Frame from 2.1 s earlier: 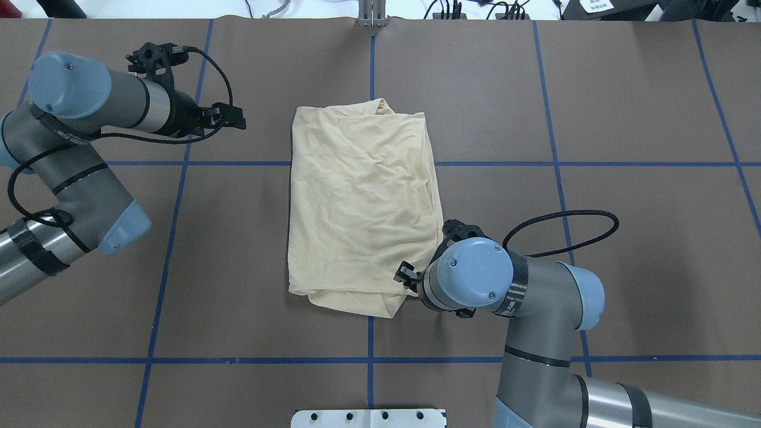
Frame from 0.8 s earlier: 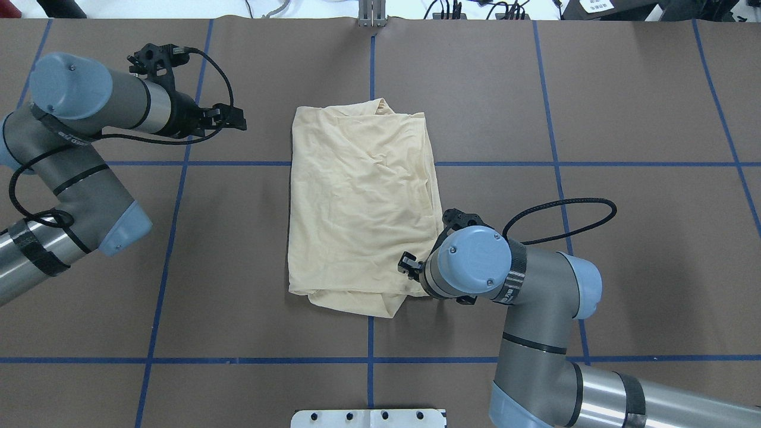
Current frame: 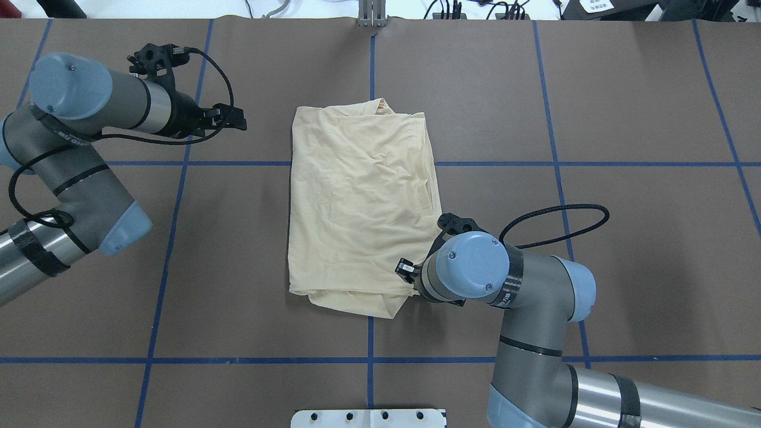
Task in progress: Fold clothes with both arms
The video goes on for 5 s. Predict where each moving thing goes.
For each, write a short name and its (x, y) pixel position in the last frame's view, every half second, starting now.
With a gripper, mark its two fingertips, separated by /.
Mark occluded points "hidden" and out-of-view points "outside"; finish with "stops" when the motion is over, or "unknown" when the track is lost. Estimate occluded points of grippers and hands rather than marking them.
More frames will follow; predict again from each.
robot's right gripper: (417, 286)/(423, 289) (419, 286)/(421, 286) (420, 286)/(422, 287) (400, 279)/(434, 295) (385, 274)/(424, 294) (386, 275)/(426, 295) (391, 277)/(431, 297) (389, 277)/(429, 297) (390, 280)/(430, 299) stops

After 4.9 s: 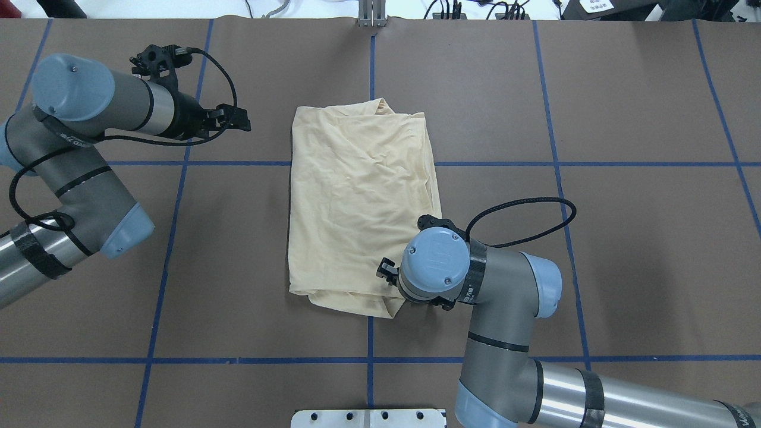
robot's left gripper: (210, 133)/(248, 126) (211, 135)/(249, 128) (213, 135)/(252, 129) (242, 183)/(279, 168) (275, 257)/(310, 235) (282, 286)/(316, 264) (283, 294)/(318, 273) (288, 296)/(322, 276) (300, 293)/(318, 281) (311, 289)/(313, 288) (316, 299)/(318, 299)
robot's right gripper: (393, 281)/(428, 298) (400, 282)/(419, 292) (408, 280)/(412, 282) (407, 279)/(410, 280) (408, 276)/(410, 278) (408, 273)/(410, 275) (407, 273)/(409, 274) (407, 273)/(409, 274) (408, 272)/(410, 273) (408, 269)/(410, 270) (412, 285)/(414, 287)

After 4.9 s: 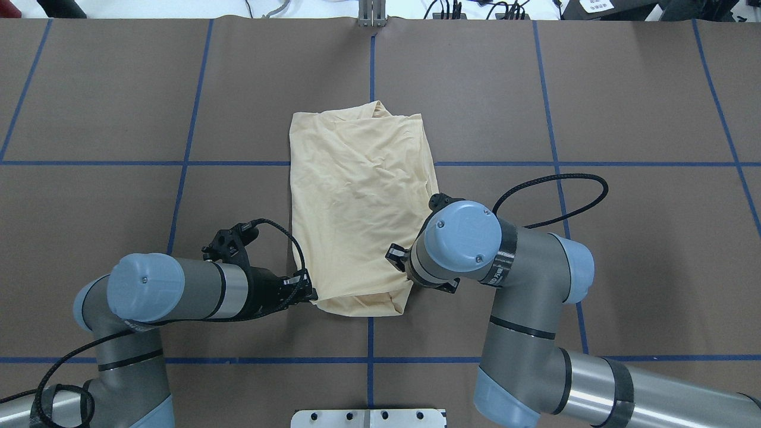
cream cloth garment: (361, 209) (364, 238) (366, 252) (366, 222) (368, 200) (369, 194) (368, 191) stops
robot's left gripper: (314, 294)/(316, 293) (316, 326)/(318, 325) (307, 339)/(309, 339) (321, 281)/(323, 280) (314, 190)/(316, 190) (311, 158)/(313, 158) (310, 155)/(312, 154) (314, 155)/(316, 154) (293, 152)/(322, 140) (258, 139)/(297, 125) (211, 130)/(250, 120)
robot's right gripper: (411, 277)/(413, 278) (418, 321)/(420, 322) (420, 323)/(423, 324) (427, 260)/(429, 262) (422, 200)/(424, 201) (418, 154)/(420, 155) (406, 143)/(408, 144) (402, 143)/(405, 144) (405, 130)/(428, 143) (389, 122)/(428, 142) (360, 165)/(403, 182)

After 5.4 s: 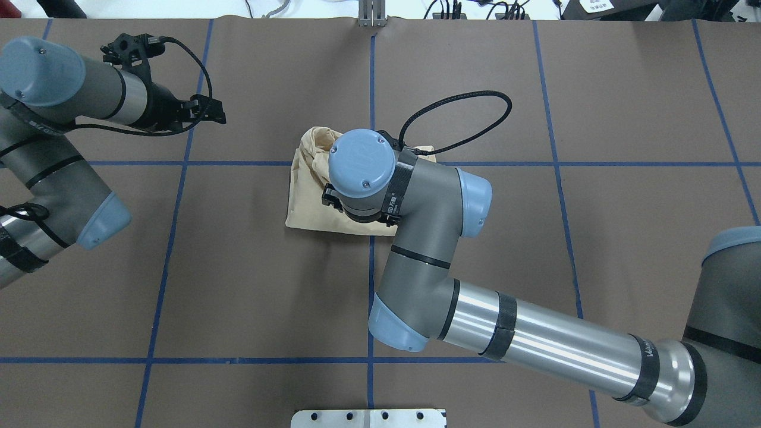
robot's left gripper: (184, 126)/(223, 119) (177, 129)/(217, 121) (177, 130)/(216, 123) (177, 130)/(217, 123) (177, 130)/(216, 123) (176, 130)/(216, 123) (174, 131)/(213, 124) stops
robot's right gripper: (344, 208)/(387, 221) (346, 195)/(388, 204) (350, 183)/(391, 191) (365, 157)/(405, 164) (355, 141)/(396, 148) (335, 169)/(379, 172) (336, 182)/(372, 172) (345, 191)/(376, 177) (348, 205)/(373, 192) (355, 206)/(367, 200) (366, 191)/(367, 191)

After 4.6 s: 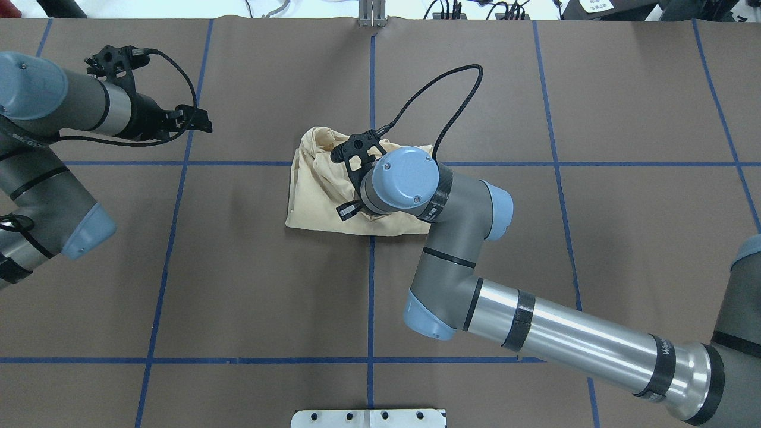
robot's left gripper: (171, 135)/(210, 127) (172, 135)/(211, 128) (173, 135)/(212, 128) (175, 134)/(213, 127) (177, 133)/(216, 126) (177, 132)/(215, 125) (146, 117)/(186, 114) (74, 85)/(118, 86) (35, 75)/(83, 76) (8, 95)/(58, 99) outside
robot's right gripper: (359, 204)/(364, 201) (368, 186)/(369, 185) (384, 151)/(385, 150) (393, 124)/(394, 124) (399, 118)/(411, 113) (394, 116)/(430, 102) (434, 95)/(476, 81) (524, 81)/(571, 70) (613, 83)/(663, 78) (730, 91)/outside outside

